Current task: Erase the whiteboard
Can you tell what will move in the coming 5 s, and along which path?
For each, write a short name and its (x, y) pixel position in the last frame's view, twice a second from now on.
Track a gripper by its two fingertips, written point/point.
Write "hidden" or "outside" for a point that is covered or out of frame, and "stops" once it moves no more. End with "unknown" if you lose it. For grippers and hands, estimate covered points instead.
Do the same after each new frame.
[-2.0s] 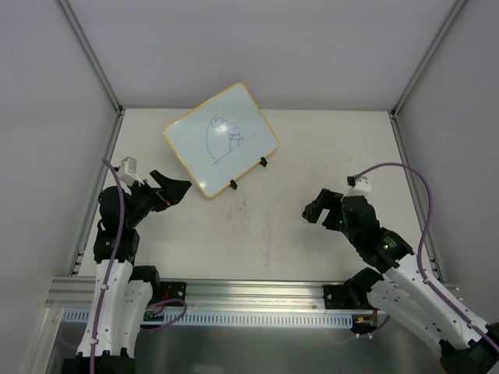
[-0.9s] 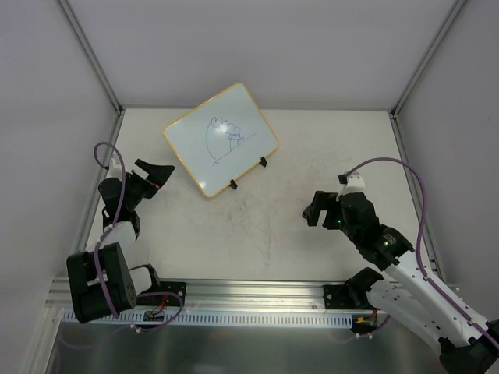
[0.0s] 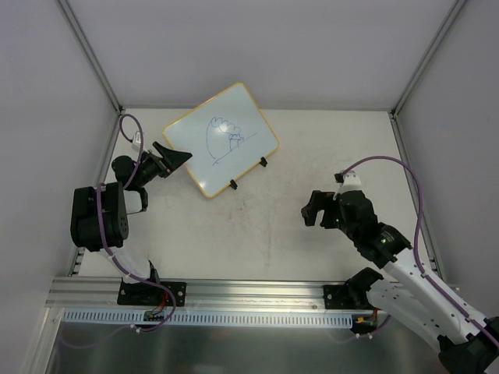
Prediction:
robot's right gripper: (302, 209)/(328, 209) (300, 211)/(325, 210) (298, 213)/(323, 214) (298, 217)/(323, 222) (301, 206)/(324, 214) (306, 206)/(324, 216) (305, 203)/(320, 213) (307, 207)/(317, 213) (306, 206)/(317, 213) (305, 201)/(316, 208) (307, 205)/(314, 209)

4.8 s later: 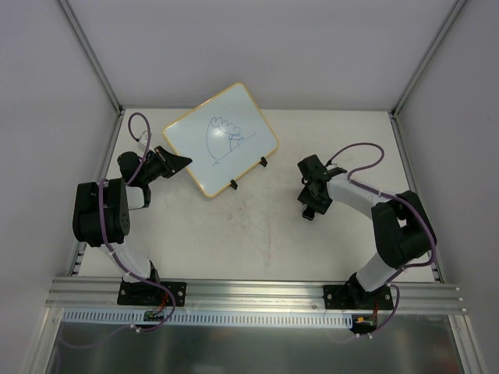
small black eraser: (310, 212) (309, 210) (289, 182) (258, 148) (227, 132) (209, 128) (205, 124) (208, 123) (226, 121) (251, 125) (259, 127)
robot's right gripper: (305, 203)/(316, 210) (310, 206)/(311, 207) (287, 178)/(289, 179) (259, 146)/(261, 145) (228, 126)/(229, 125) (205, 128)/(207, 128) (205, 118)/(207, 117) (206, 119)/(208, 119) (225, 119)/(227, 119) (255, 121)/(256, 122) (261, 125)/(263, 125)

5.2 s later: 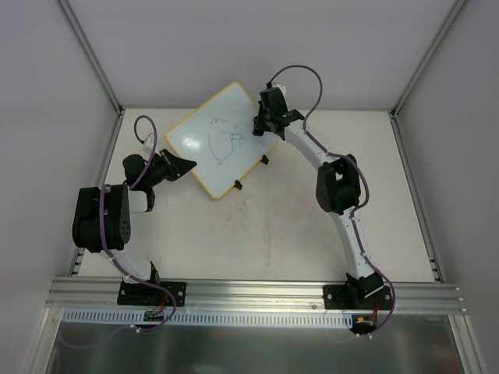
small black eraser: (258, 126) (225, 129) (198, 137) (217, 127) (238, 122) (231, 120) (206, 126) (198, 125) (206, 118) (221, 115) (242, 115)
robot's right gripper: (258, 124)/(260, 124) (226, 124)/(227, 124) (198, 134)/(200, 134) (218, 123)/(219, 123) (240, 120)/(242, 120) (231, 118)/(233, 118) (208, 121)/(209, 121) (191, 128)/(192, 127) (207, 115)/(209, 115) (223, 112)/(225, 113) (246, 113)/(248, 113)

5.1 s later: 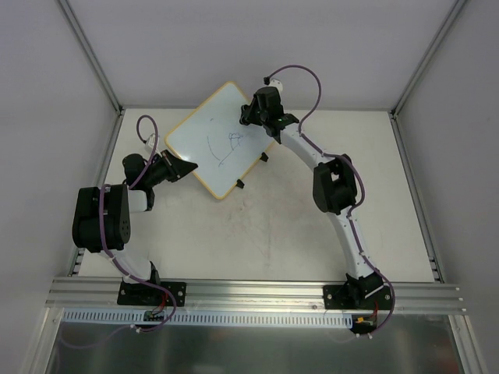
small black eraser: (246, 115) (228, 113) (199, 114) (201, 110) (212, 104) (212, 110) (210, 119) (207, 115) (208, 108) (211, 112) (209, 132)
robot's right gripper: (246, 112)/(247, 113) (229, 111)/(230, 111) (196, 113)/(198, 113) (200, 108)/(202, 108) (212, 101)/(214, 101) (212, 107)/(214, 107) (211, 120)/(212, 120) (205, 112)/(207, 112) (208, 103)/(210, 103) (209, 110)/(211, 110) (208, 130)/(210, 130)

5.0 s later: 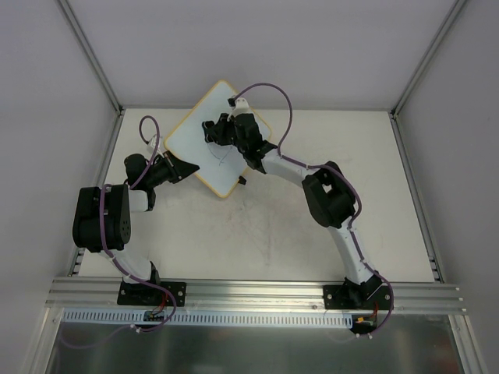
small black eraser: (209, 132) (209, 139) (196, 147) (197, 146) (225, 133) (250, 133) (255, 135) (241, 135) (209, 142) (217, 138) (225, 133)
robot's right gripper: (208, 130)/(210, 130) (208, 139)/(209, 139) (196, 146)/(197, 146) (197, 144)/(199, 144) (225, 132)/(226, 132) (252, 131)/(254, 132) (256, 133)/(258, 133) (243, 133)/(245, 133) (208, 140)/(210, 139) (193, 149)/(194, 148) (221, 131)/(223, 131)

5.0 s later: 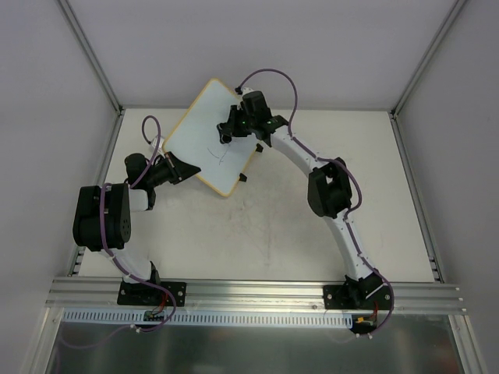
small black eraser: (225, 133) (239, 130) (234, 132) (202, 148) (205, 147) (236, 125) (232, 126) (203, 143) (199, 154) (220, 145) (244, 138)
robot's right gripper: (222, 131)/(223, 131) (239, 127)/(240, 128) (233, 129)/(234, 129) (201, 146)/(202, 146) (198, 147)/(200, 147) (239, 122)/(241, 122) (234, 121)/(236, 121) (203, 140)/(205, 139) (196, 154)/(198, 153) (226, 138)/(228, 137) (242, 137)/(244, 137)

